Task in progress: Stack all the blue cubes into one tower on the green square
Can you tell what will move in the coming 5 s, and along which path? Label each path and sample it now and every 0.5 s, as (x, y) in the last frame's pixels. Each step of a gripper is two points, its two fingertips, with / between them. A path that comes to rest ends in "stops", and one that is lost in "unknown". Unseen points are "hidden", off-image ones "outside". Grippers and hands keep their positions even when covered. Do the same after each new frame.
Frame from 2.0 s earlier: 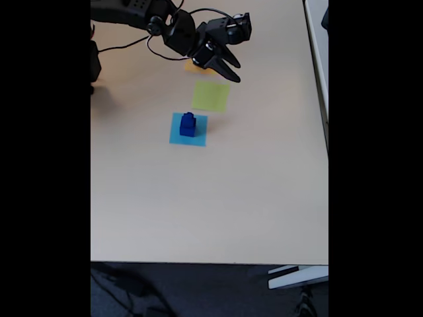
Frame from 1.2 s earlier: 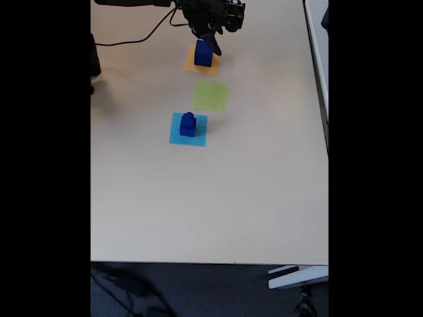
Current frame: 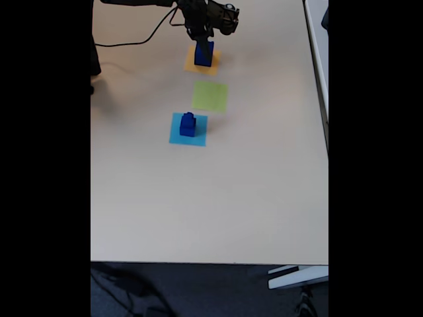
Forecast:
large blue cube: (204, 54) (204, 54) (204, 54) (205, 53) (208, 56) (212, 69) (214, 80) (215, 83) (213, 86) stops
gripper: (215, 39)/(213, 61) (215, 38)/(214, 60) (213, 43)/(211, 64) (211, 46)/(210, 59) (214, 50)/(214, 63) (220, 63)/(220, 76) (223, 75)/(222, 88) (222, 76)/(221, 89) (220, 81)/(218, 94) stops

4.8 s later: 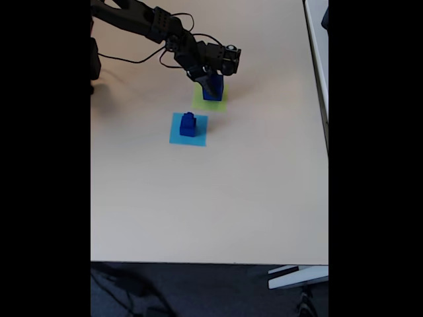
gripper: (220, 81)/(219, 95) (220, 81)/(218, 95) (221, 80)/(219, 99) (221, 80)/(219, 97) (221, 80)/(220, 95) (220, 80)/(218, 97) (220, 80)/(219, 97) (220, 81)/(219, 96) (220, 81)/(218, 100) (240, 68)/(241, 88) (238, 73)/(240, 90)

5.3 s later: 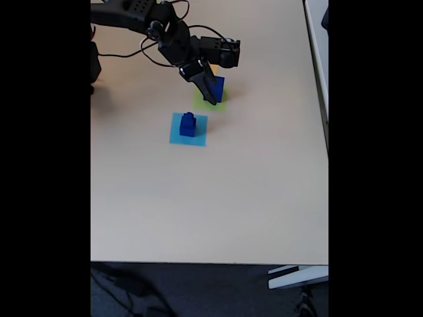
tiny blue cube: (189, 116) (189, 116) (189, 116) (189, 116) hidden hidden (189, 116) (189, 115) (190, 115) (194, 106) (202, 92)
gripper: (219, 85)/(219, 103) (203, 100)/(201, 116) (199, 103)/(198, 117) (194, 109)/(193, 123) (194, 110)/(193, 122) (193, 110)/(192, 120) (192, 111)/(191, 119) (192, 111)/(191, 116) (191, 111)/(191, 113) (197, 105)/(196, 107) (205, 90)/(205, 92)

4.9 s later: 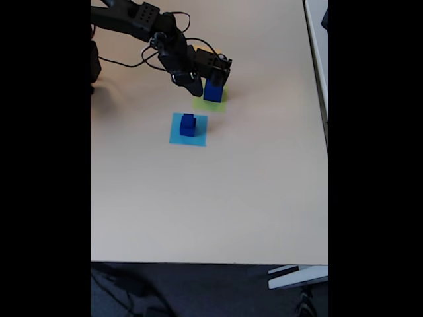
tiny blue cube: (199, 94) (215, 86) (217, 80) (215, 80) (215, 81) (215, 82) (214, 82) (215, 82) (215, 82) hidden hidden
gripper: (202, 93)/(202, 95) (220, 84)/(219, 86) (222, 77)/(222, 79) (219, 78)/(218, 80) (219, 80)/(218, 81) (218, 80)/(218, 82) (218, 80)/(217, 85) (223, 78)/(222, 87) (242, 74)/(244, 84) (207, 100)/(207, 112) (201, 109)/(199, 121)

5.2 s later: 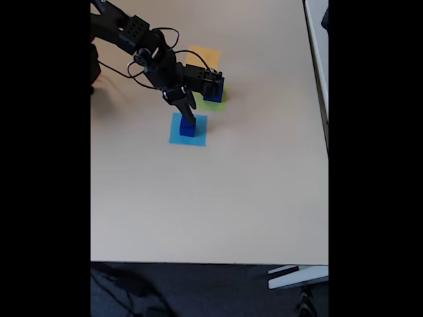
small blue cube: (188, 121) (188, 121) (188, 121) (188, 121) (189, 116) (189, 115) (196, 91) (204, 60) (208, 44) (206, 50) (203, 54)
gripper: (197, 110)/(196, 122) (192, 112)/(190, 125) (192, 112)/(190, 125) (192, 112)/(190, 126) (192, 112)/(190, 119) (191, 112)/(190, 117) (206, 92)/(206, 97) (218, 50)/(217, 55) (210, 43)/(209, 48) (208, 51)/(207, 56) (207, 52)/(206, 56)

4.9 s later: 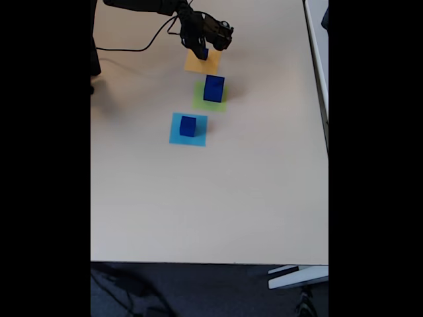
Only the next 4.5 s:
gripper: (207, 52)/(206, 56) (206, 52)/(205, 57) (207, 52)/(204, 66) (230, 39)/(232, 57) (225, 60)/(226, 76) (224, 69)/(225, 85) (222, 73)/(222, 88) (220, 75)/(220, 89) (219, 76)/(219, 86) (219, 76)/(218, 79)

